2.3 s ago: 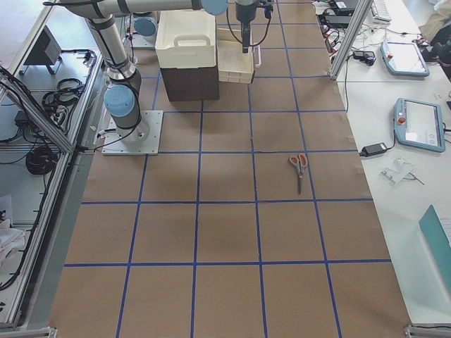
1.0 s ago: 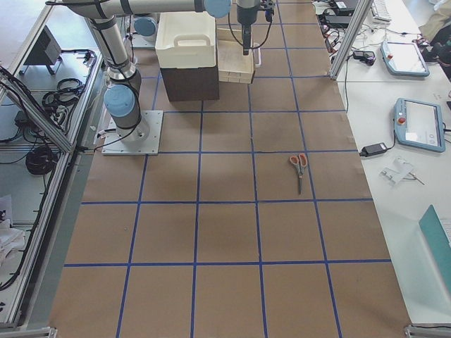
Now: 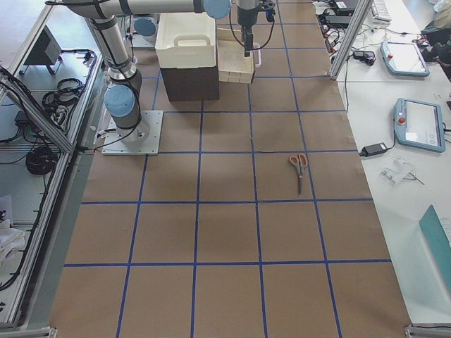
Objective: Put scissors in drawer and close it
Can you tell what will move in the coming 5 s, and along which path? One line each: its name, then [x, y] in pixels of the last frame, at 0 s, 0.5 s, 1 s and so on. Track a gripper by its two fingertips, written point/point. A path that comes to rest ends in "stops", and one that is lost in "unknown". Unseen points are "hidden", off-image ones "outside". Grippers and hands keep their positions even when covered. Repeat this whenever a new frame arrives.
orange-handled scissors: [299, 169] [299, 169] [299, 169] [299, 169] [299, 169] [299, 169] [299, 169] [299, 168] [299, 166] [299, 163] [287, 132]
robot's right gripper: [244, 42]/[247, 56] [252, 64]/[260, 78] [268, 108]/[283, 121] [288, 149]/[308, 154] [297, 165]/[317, 167] [292, 167]/[310, 169] [291, 169]/[307, 170] [291, 170]/[305, 171] [294, 172]/[301, 172] [296, 168]/[303, 168] [292, 136]/[299, 136]

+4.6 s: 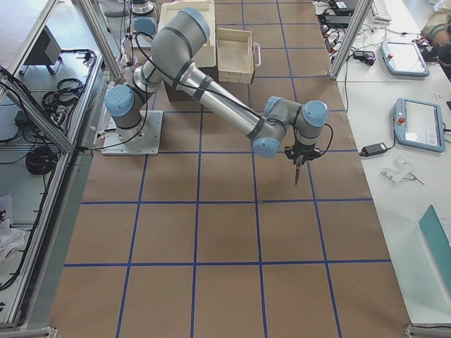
orange-handled scissors: [299, 162] [283, 121] [267, 80] [251, 39] [239, 37] [238, 43] [237, 49] stops
robot's right gripper: [296, 163]/[303, 164] [289, 121]/[296, 121] [269, 71]/[276, 71] [246, 41]/[253, 42] [234, 40]/[241, 41] [234, 43]/[240, 43] [234, 44]/[240, 44] [231, 42]/[247, 43] [240, 38]/[258, 40] [256, 43]/[272, 51] [255, 41]/[262, 53]

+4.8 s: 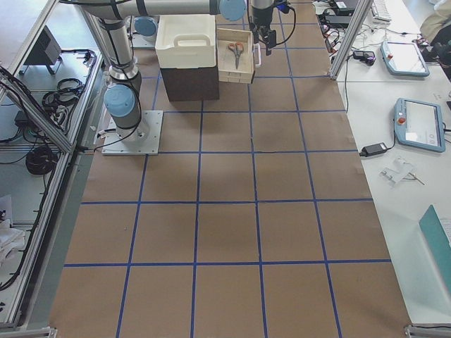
orange-handled scissors: [237, 53] [237, 53] [237, 53] [237, 53] [237, 53] [237, 53] [236, 52] [235, 52] [232, 52] [229, 51] [226, 51]
wooden drawer with white handle: [235, 55] [235, 55] [235, 55] [235, 55] [235, 55] [235, 55] [235, 55] [234, 55] [232, 54] [229, 54] [226, 54]
robot's left gripper: outside [259, 0]/[262, 9] [264, 22]/[267, 31] [265, 39]/[268, 49] [262, 46]/[266, 56] [258, 45]/[262, 55] [254, 43]/[259, 54] [253, 41]/[258, 51] [250, 39]/[255, 50] [247, 37]/[251, 48] [243, 37]/[247, 48]
robot's right gripper: [257, 44]/[268, 55] [252, 37]/[257, 50] [245, 37]/[247, 51] [248, 38]/[249, 52] stops

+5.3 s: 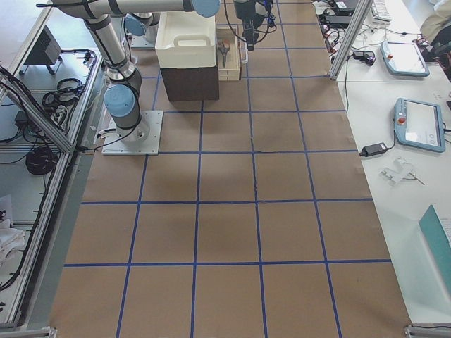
wooden drawer with white handle: [223, 54] [219, 54] [215, 54] [212, 54] [208, 54] [205, 54] [204, 54] stops
robot's left gripper: [242, 37]/[246, 47] [238, 35]/[242, 47] [232, 34]/[236, 46] [229, 34]/[233, 47] [225, 36]/[229, 48] [222, 38]/[226, 51] [219, 37]/[223, 50] [217, 37]/[221, 51] [217, 37]/[221, 50] [221, 35]/[225, 49] [236, 35]/[241, 47]

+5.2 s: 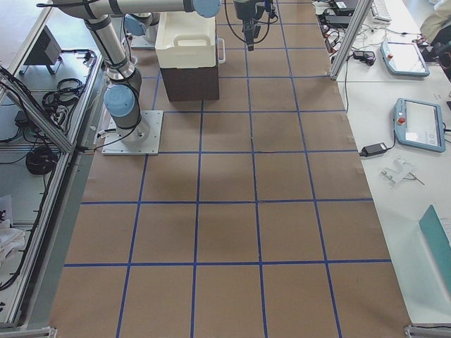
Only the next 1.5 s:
robot's left gripper: [243, 32]/[248, 42] [259, 10]/[261, 19] outside outside

